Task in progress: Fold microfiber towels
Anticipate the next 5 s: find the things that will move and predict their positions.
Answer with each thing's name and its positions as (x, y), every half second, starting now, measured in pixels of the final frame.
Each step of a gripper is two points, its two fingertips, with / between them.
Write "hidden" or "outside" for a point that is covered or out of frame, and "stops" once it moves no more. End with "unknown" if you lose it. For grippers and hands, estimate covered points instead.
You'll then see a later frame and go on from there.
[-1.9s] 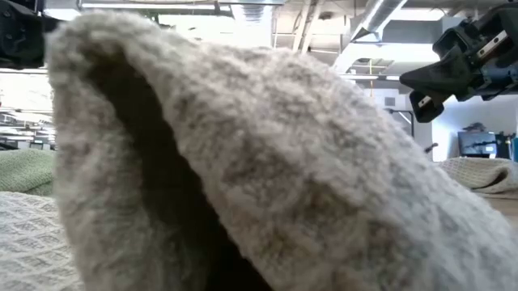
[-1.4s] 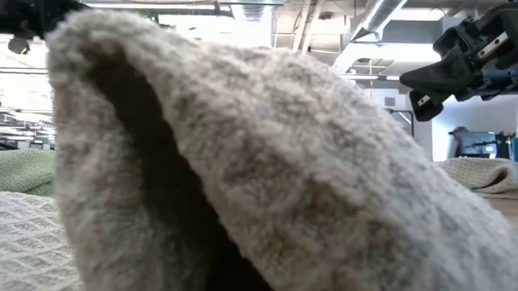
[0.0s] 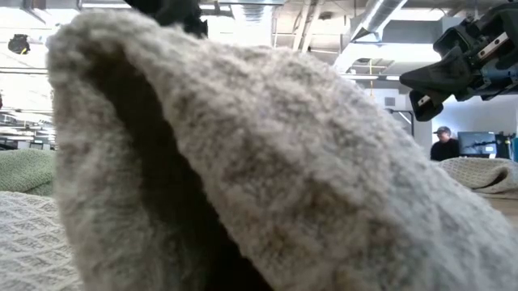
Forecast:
robot's left gripper: (228, 69)/(229, 70) (245, 128)/(244, 135) (256, 166)/(254, 177) (255, 163)/(253, 174) (255, 167)/(252, 177) (255, 169)/(255, 169) (267, 146)/(267, 146) (272, 118)/(272, 118) (277, 79)/(277, 79) (274, 64)/(274, 64) (269, 60)/(269, 60)
robot's right gripper: (403, 78)/(402, 79) (403, 79)/(402, 80) (403, 78)/(402, 80) (403, 79)/(402, 80) (403, 78)/(402, 80) (403, 79)/(402, 80) (403, 78)/(402, 80) (413, 63)/(409, 67) (399, 58)/(393, 62) (367, 42)/(361, 44) (323, 78)/(318, 78)

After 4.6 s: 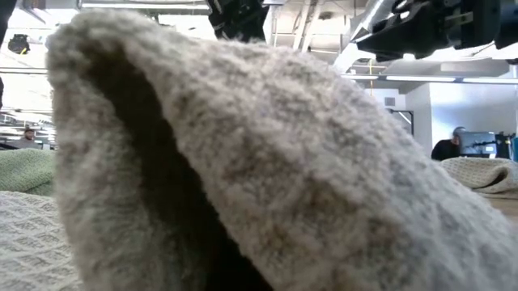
light blue microfiber towel: hidden hidden hidden (264, 117) (260, 109) (255, 100) (250, 92) (243, 89) (236, 86) (239, 84) (247, 87)
robot's left gripper: (271, 64)/(271, 64) (269, 59)/(269, 59) (270, 55)/(270, 55) (261, 27)/(261, 27) outside outside outside outside outside outside outside
robot's right gripper: (363, 46)/(356, 48) (314, 84)/(310, 83) (288, 101)/(285, 99) (288, 116)/(286, 113) (288, 116)/(286, 114) (288, 130)/(285, 127) (285, 149)/(282, 145) (285, 150)/(283, 147) (286, 151)/(285, 149) (290, 152)/(290, 152) (316, 83)/(316, 83)

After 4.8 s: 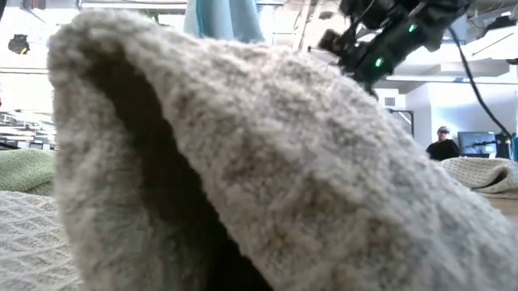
light blue microfiber towel: (240, 82) (259, 93) (262, 103) (263, 113) (261, 119) (261, 124) (263, 123) (264, 112) (270, 123) (276, 134) (281, 144)
robot's left gripper: outside outside (172, 4)/(172, 4) (171, 32)/(171, 32) (170, 64)/(170, 64) (172, 72)/(172, 72) (182, 82)/(182, 82) (195, 53)/(195, 53) (192, 68)/(192, 68) (186, 81)/(186, 81) (176, 100)/(176, 100)
robot's right gripper: (305, 114)/(305, 114) (334, 62)/(334, 62) (343, 43)/(343, 43) (343, 57)/(343, 57) (340, 60)/(340, 60) (338, 63)/(338, 63) (334, 67)/(334, 67) (326, 41)/(326, 41) (334, 64)/(334, 64) (357, 84)/(357, 84) (376, 108)/(376, 108)

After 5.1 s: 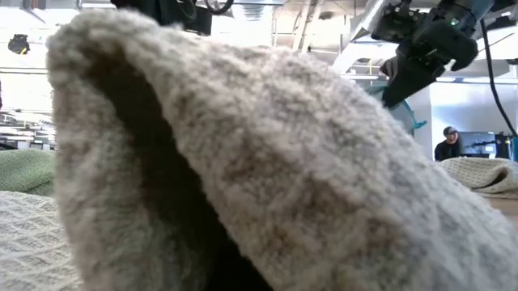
light blue microfiber towel: (282, 145) (282, 150) (283, 154) hidden (277, 107) (277, 103) (277, 100) (279, 115) hidden hidden hidden
robot's left gripper: (173, 100)/(173, 100) (158, 100)/(158, 100) (173, 98)/(173, 98) (184, 104)/(184, 104) (207, 58)/(207, 58) outside (194, 15)/(194, 15) (199, 17)/(199, 17) (186, 80)/(186, 80) (154, 113)/(154, 113) (143, 134)/(143, 134)
robot's right gripper: (378, 111)/(378, 111) (387, 119)/(387, 119) (376, 121)/(376, 121) (361, 127)/(361, 127) (338, 72)/(338, 72) (349, 32)/(349, 32) (349, 49)/(349, 49) (340, 47)/(340, 47) (352, 90)/(352, 90) (360, 132)/(360, 132) (378, 160)/(377, 160)

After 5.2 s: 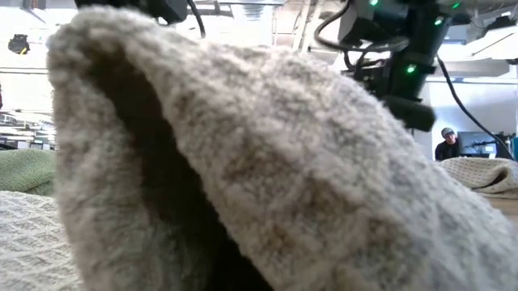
robot's left gripper: (152, 131)/(152, 131) (161, 133)/(161, 133) (170, 144)/(170, 144) (173, 143)/(173, 144) (169, 141)/(175, 147) (186, 138)/(189, 144) (183, 166)/(180, 170) (191, 166)/(189, 171) (183, 174)/(181, 179) (173, 182)/(171, 186) (175, 184)/(175, 185)
robot's right gripper: (370, 158)/(370, 158) (341, 152)/(341, 152) (335, 150)/(335, 150) (330, 149)/(331, 148) (329, 150)/(334, 145) (326, 143)/(333, 137) (321, 115)/(324, 112) (328, 116)/(329, 112) (329, 116)/(330, 113) (328, 116)/(330, 113) (325, 114)/(327, 111)

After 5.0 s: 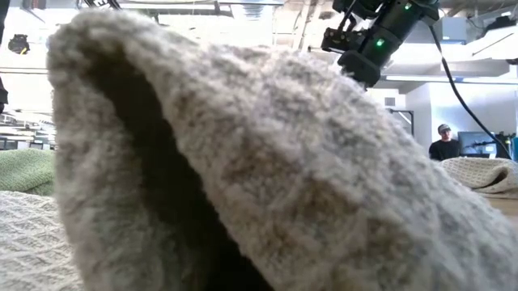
robot's left gripper: (175, 184)/(175, 185) (192, 162)/(192, 162) (240, 129)/(240, 129) (300, 133)/(300, 133) (337, 145)/(337, 145) (337, 146)/(337, 149) (330, 139)/(330, 144) (308, 85)/(307, 85) (271, 15)/(272, 13) outside outside
robot's right gripper: (325, 114)/(327, 111) (326, 114)/(328, 112) (332, 76)/(335, 78) (341, 63)/(343, 66) (348, 70)/(349, 72) (349, 71)/(350, 73) (355, 57)/(356, 60) (366, 90)/(362, 87) (350, 144)/(340, 136) (326, 163)/(319, 154) (325, 159)/(319, 151)

